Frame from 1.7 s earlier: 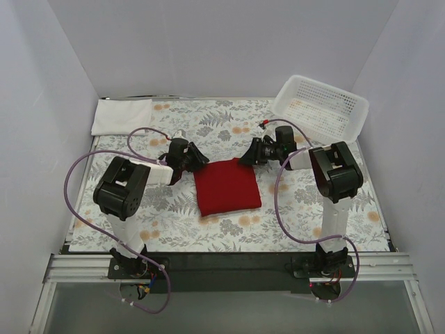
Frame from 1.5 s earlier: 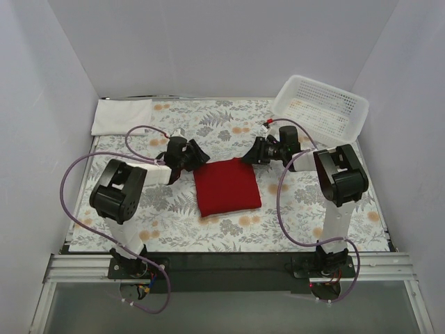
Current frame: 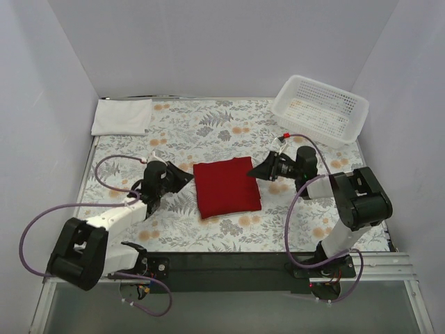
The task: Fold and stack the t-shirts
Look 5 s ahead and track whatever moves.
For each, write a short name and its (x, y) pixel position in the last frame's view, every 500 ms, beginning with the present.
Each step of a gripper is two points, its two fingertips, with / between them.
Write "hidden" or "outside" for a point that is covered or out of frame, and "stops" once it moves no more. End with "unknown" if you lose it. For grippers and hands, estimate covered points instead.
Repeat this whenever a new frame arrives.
robot's left gripper: (193, 177)/(194, 176) (198, 165)/(199, 163) (188, 156)/(193, 150) (157, 151)/(174, 141) (144, 178)/(161, 167) (143, 179)/(160, 167) (155, 182)/(171, 170) (178, 197)/(189, 180) (198, 204)/(208, 188) (205, 202)/(208, 197) (202, 192)/(204, 190)
robot's right gripper: (247, 173)/(249, 173) (241, 157)/(244, 159) (246, 154)/(250, 155) (218, 198)/(225, 191) (202, 219)/(205, 207) (203, 218)/(204, 210) (204, 213)/(204, 213) (207, 210)/(207, 210) (208, 207)/(208, 207) (207, 207)/(207, 207) (209, 213)/(214, 203)

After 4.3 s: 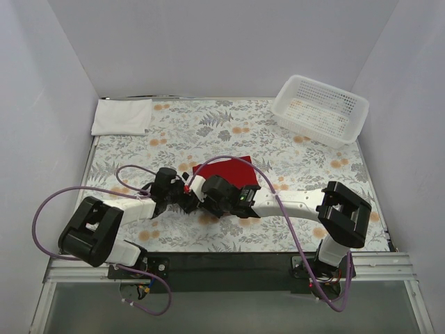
folded red t-shirt: (227, 187) (226, 186) (216, 169) (191, 140) (163, 115) (134, 107) (125, 113) (121, 112) (117, 113) stops
robot's left gripper: (203, 203)/(210, 192) (205, 201)/(207, 199) (191, 168)/(193, 167) (164, 133)/(167, 132) (139, 103)/(141, 102) (110, 101)/(113, 100) (103, 117)/(105, 116) (92, 110)/(97, 109) (95, 112)/(114, 107) (151, 107)/(173, 101) (79, 166)/(104, 146)
robot's right gripper: (208, 207)/(208, 207) (207, 209)/(208, 207) (230, 207)/(242, 195) (254, 210)/(273, 199) (252, 210)/(270, 199) (252, 207)/(270, 197) (252, 210)/(270, 200) (252, 210)/(271, 200) (255, 203)/(275, 194) (285, 171)/(309, 171) (320, 163)/(348, 168)

